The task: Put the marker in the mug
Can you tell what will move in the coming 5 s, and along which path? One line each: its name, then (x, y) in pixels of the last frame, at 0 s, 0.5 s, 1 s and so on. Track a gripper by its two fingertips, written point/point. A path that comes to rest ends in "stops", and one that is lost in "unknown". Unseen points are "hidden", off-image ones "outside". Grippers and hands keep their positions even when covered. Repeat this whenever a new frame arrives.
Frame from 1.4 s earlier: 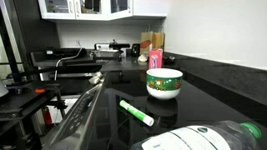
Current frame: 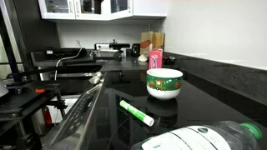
green and white marker: (137, 113) (137, 113) (137, 113) (137, 113) (137, 113) (141, 111) (149, 93) (152, 71) (149, 51) (151, 43) (157, 51)
gripper: (89, 12)/(98, 14) (101, 39)/(118, 35) (119, 84)/(142, 73) (119, 109)/(143, 97) (130, 119)/(148, 108) (141, 117)/(147, 113) (149, 101)/(153, 98) (156, 72)/(163, 71) (155, 44)/(162, 45) (157, 39)/(163, 41) (176, 43)/(180, 45)

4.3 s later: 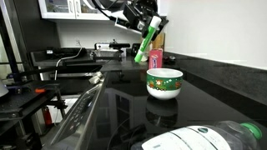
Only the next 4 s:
green and white marker: (148, 40) (154, 47) (160, 55) (166, 62) hidden hidden hidden hidden hidden
gripper: (147, 36)/(153, 39) (174, 41)/(178, 43) (170, 50)/(173, 51) (166, 60)/(169, 61) (170, 63)/(179, 66) (169, 59)/(184, 60) (167, 36)/(179, 40) (149, 38)/(156, 38) (126, 33)/(130, 35)

